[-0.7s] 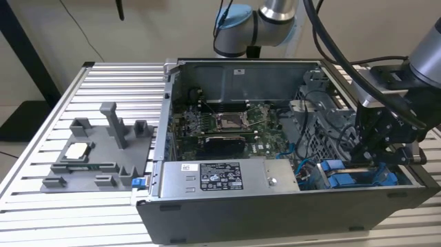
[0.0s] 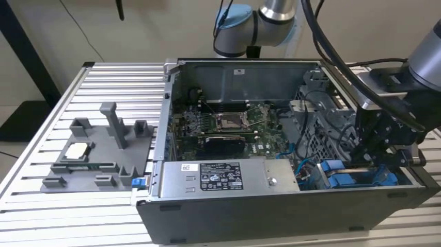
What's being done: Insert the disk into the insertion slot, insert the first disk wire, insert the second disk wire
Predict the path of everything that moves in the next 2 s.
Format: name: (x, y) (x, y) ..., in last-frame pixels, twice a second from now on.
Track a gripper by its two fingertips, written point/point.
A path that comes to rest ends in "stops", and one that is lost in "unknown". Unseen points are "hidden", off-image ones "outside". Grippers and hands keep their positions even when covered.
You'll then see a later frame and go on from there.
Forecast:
gripper: (357, 158)/(359, 161) (357, 154)/(360, 161) (361, 146)/(365, 153) (365, 141)/(369, 148) (366, 140)/(370, 147)

